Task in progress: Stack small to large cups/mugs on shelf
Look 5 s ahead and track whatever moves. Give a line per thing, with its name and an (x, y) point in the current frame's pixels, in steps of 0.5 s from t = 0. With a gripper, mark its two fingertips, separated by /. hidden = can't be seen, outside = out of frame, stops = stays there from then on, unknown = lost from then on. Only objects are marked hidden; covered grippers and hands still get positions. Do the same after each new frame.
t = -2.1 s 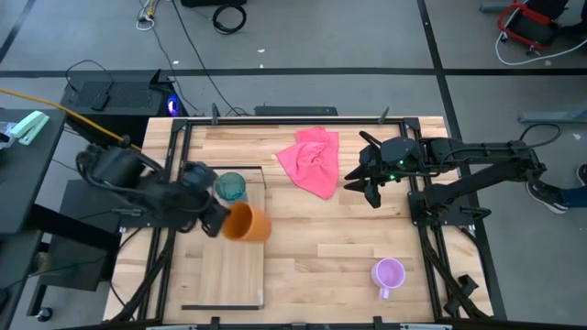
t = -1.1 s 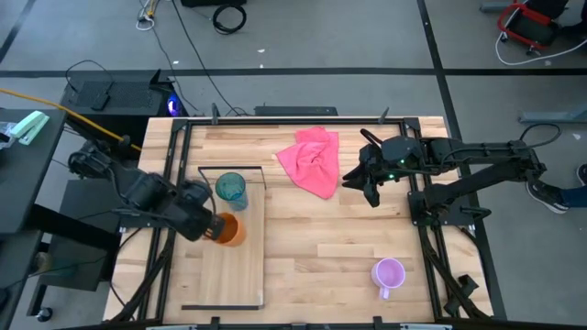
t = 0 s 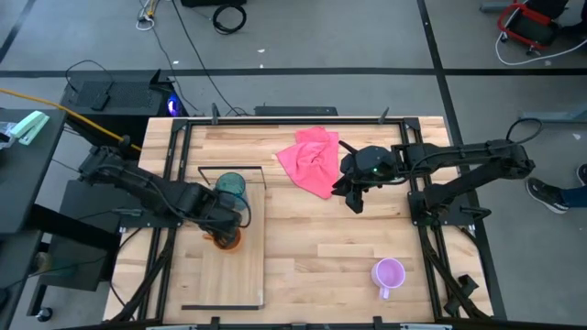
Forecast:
robot's left gripper: (219, 226)/(219, 227) (224, 227)/(225, 228) (226, 230)/(226, 230) (218, 225)/(221, 229) (219, 224)/(224, 231) (211, 218)/(217, 223) (205, 222)/(208, 225) (215, 230)/(218, 232) (215, 228)/(217, 229) (236, 214)/(238, 216) (267, 219)/(268, 222)
robot's right gripper: (332, 194)/(333, 188) (332, 194)/(333, 188) (332, 196)/(333, 190) (332, 196)/(333, 190) (332, 196)/(333, 190) (332, 198)/(333, 192) (333, 199)/(334, 193) (333, 199)/(334, 193) (333, 199)/(334, 193) (336, 208)/(337, 203) (352, 233)/(356, 231)

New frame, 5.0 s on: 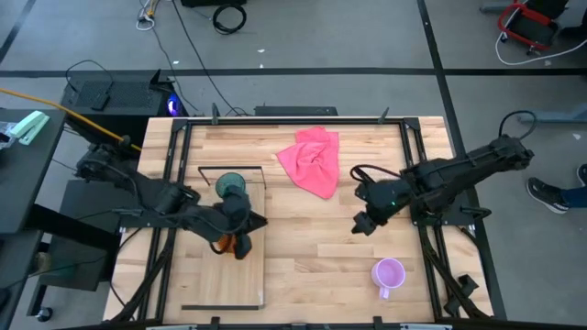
purple mug: (388, 275) (388, 275) (388, 275) (388, 275) (366, 269) (336, 255) (323, 246) (317, 241) (317, 241) (317, 241) (313, 243)
robot's left gripper: (267, 219)/(268, 222) (296, 239)/(296, 242) (303, 241)/(304, 243) (303, 242)/(304, 244) (303, 242)/(303, 244) (303, 242)/(303, 243) (301, 242)/(302, 243) (300, 226)/(300, 227) (308, 228)/(308, 229) (308, 229)/(309, 230) (303, 232)/(304, 233)
robot's right gripper: (352, 233)/(356, 231) (388, 249)/(393, 247) (409, 263)/(415, 261) (408, 273)/(414, 270) (381, 285)/(387, 284) (340, 274)/(344, 271) (321, 261)/(325, 258) (342, 238)/(345, 236) (345, 226)/(348, 223) (344, 221)/(348, 218) (325, 238)/(329, 234)

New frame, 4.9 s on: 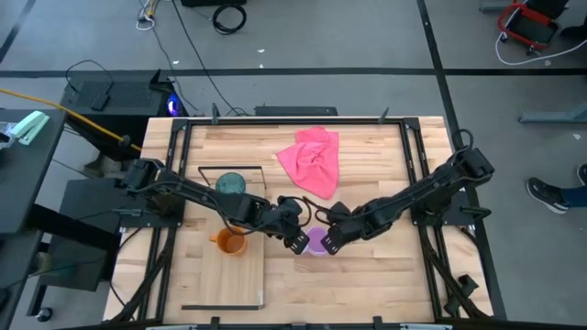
purple mug: (316, 241) (302, 250) (292, 256) (286, 259) (286, 259) (286, 259) (286, 259) (285, 259) (284, 258) (283, 255) (281, 244)
robot's left gripper: (303, 231)/(304, 232) (296, 238)/(296, 239) (288, 244)/(288, 244) (282, 244)/(283, 245) (280, 247)/(283, 250) (281, 242)/(284, 246) (286, 247)/(288, 251) (284, 250)/(286, 254) (278, 262)/(280, 265) (273, 237)/(276, 240) (274, 236)/(277, 240)
robot's right gripper: (331, 235)/(335, 231) (316, 245)/(319, 242) (308, 259)/(311, 255) (303, 258)/(306, 254) (313, 272)/(316, 268) (311, 270)/(314, 267) (306, 278)/(307, 274) (301, 266)/(302, 262) (299, 268)/(299, 265) (298, 267)/(299, 264) (294, 256)/(294, 252)

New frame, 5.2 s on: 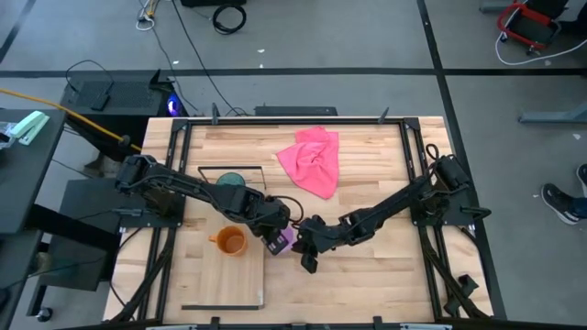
purple mug: (280, 239) (279, 235) (278, 230) (278, 226) (278, 226) (278, 226) (278, 226) (278, 226) (279, 227) (281, 227) (291, 229)
robot's left gripper: (274, 235)/(277, 239) (274, 232)/(277, 235) (270, 228)/(274, 230) (266, 222)/(270, 224) (272, 227)/(275, 228) (283, 229)/(286, 230) (291, 227)/(294, 228) (290, 225)/(293, 227) (290, 227)/(295, 230) (290, 231)/(294, 234) (301, 232)/(301, 233)
robot's right gripper: (291, 250)/(292, 246) (292, 242)/(294, 239) (292, 238)/(293, 235) (297, 256)/(298, 252) (302, 265)/(303, 261) (308, 265)/(308, 261) (311, 252)/(312, 248) (312, 247)/(313, 243) stops

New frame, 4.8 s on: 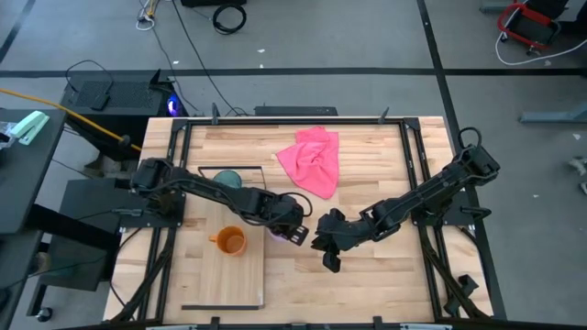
purple mug: (282, 226) (305, 232) (293, 214) hidden hidden hidden hidden hidden hidden hidden hidden
robot's left gripper: (293, 232)/(295, 233) (311, 230)/(311, 231) (297, 211)/(297, 211) (271, 228)/(271, 228) (247, 256)/(247, 256) (239, 263)/(239, 263) (235, 264)/(235, 264) (238, 264)/(239, 264) (242, 262)/(243, 262) (245, 261)/(246, 261) (241, 272)/(241, 272)
robot's right gripper: (312, 247)/(312, 243) (315, 249)/(316, 245) (348, 239)/(348, 236) (346, 225)/(347, 221) stops

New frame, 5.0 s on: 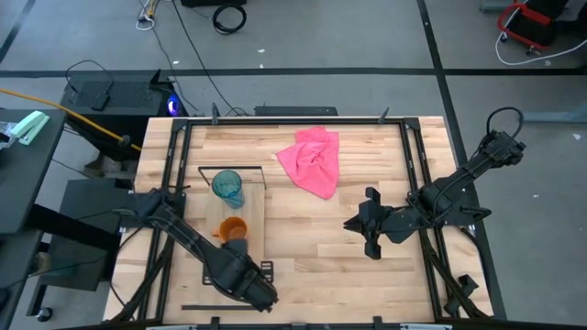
robot's left gripper: (241, 272)/(241, 272) (245, 269)/(245, 269) (244, 271)/(245, 271) (245, 271)/(246, 271) (246, 272)/(249, 272) (244, 272)/(251, 272) (251, 255)/(259, 256) (254, 191)/(260, 196) (239, 170)/(242, 175) (237, 163)/(241, 167) (238, 158)/(240, 161)
robot's right gripper: (344, 228)/(345, 224) (344, 228)/(345, 224) (345, 227)/(345, 224) (345, 227)/(345, 224) (345, 228)/(345, 224) (345, 228)/(345, 224) (344, 228)/(345, 225) (316, 239)/(316, 238) (275, 242)/(275, 242) (259, 259)/(259, 259) (256, 262)/(256, 261)

